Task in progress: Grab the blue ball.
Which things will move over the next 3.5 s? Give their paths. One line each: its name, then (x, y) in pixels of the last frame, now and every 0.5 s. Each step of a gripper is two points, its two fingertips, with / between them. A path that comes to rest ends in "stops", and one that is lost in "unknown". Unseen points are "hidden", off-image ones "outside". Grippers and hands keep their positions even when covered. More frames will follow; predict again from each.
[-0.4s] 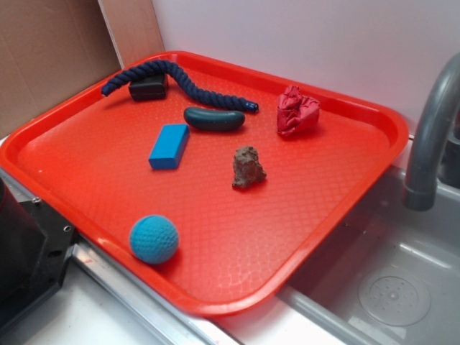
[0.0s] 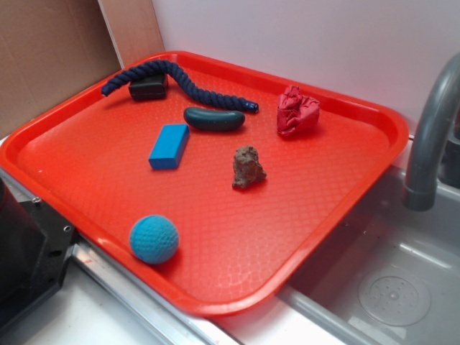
blue ball: (154, 239) (154, 239) (154, 239) (154, 239) (180, 237) (179, 225) (116, 151) (55, 113)
black robot gripper: outside outside outside (102, 213)/(171, 248) (147, 216)/(214, 256) (162, 208)/(218, 245) (101, 139)/(156, 165) (37, 104)/(90, 121)

